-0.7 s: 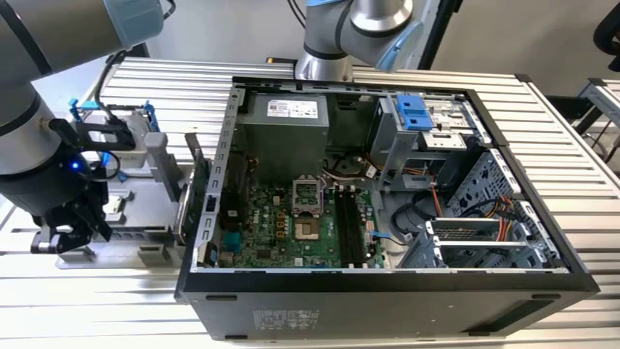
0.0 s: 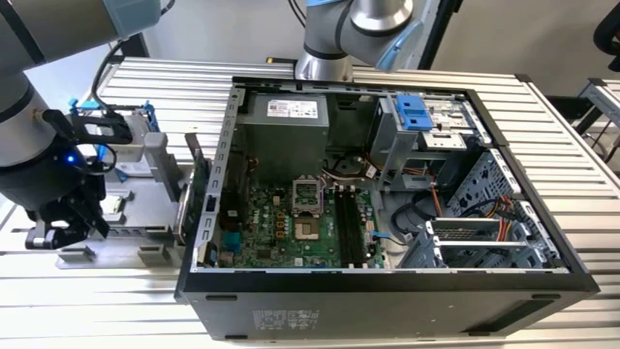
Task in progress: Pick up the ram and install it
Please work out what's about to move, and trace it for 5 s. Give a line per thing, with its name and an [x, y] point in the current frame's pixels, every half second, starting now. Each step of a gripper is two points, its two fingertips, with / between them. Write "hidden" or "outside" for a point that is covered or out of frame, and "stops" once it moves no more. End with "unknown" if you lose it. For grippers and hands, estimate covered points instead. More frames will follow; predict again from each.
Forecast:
RAM stick: [97, 232] [95, 230] [93, 227] [91, 224] [88, 220] [85, 216] [82, 213] [80, 209] [77, 204] [74, 200] [73, 198]
gripper: [99, 233]/[99, 233] [97, 230]/[97, 230] [94, 227]/[94, 227] [92, 224]/[92, 224] [89, 220]/[89, 220] [86, 217]/[86, 217] [84, 214]/[84, 214] [82, 211]/[82, 211] [77, 206]/[77, 206] [73, 201]/[73, 201] [71, 198]/[71, 198]

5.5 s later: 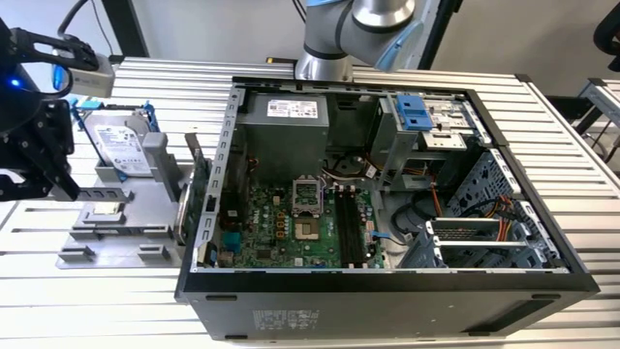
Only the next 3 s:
RAM stick: [70, 195] [67, 192] [64, 190] [62, 187] [59, 182] [54, 176] [49, 170]
gripper: [68, 195]/[68, 195] [66, 192]/[66, 192] [64, 190]/[64, 190] [62, 187]/[62, 187] [58, 182]/[58, 182] [53, 175]/[53, 175] [48, 170]/[48, 170]

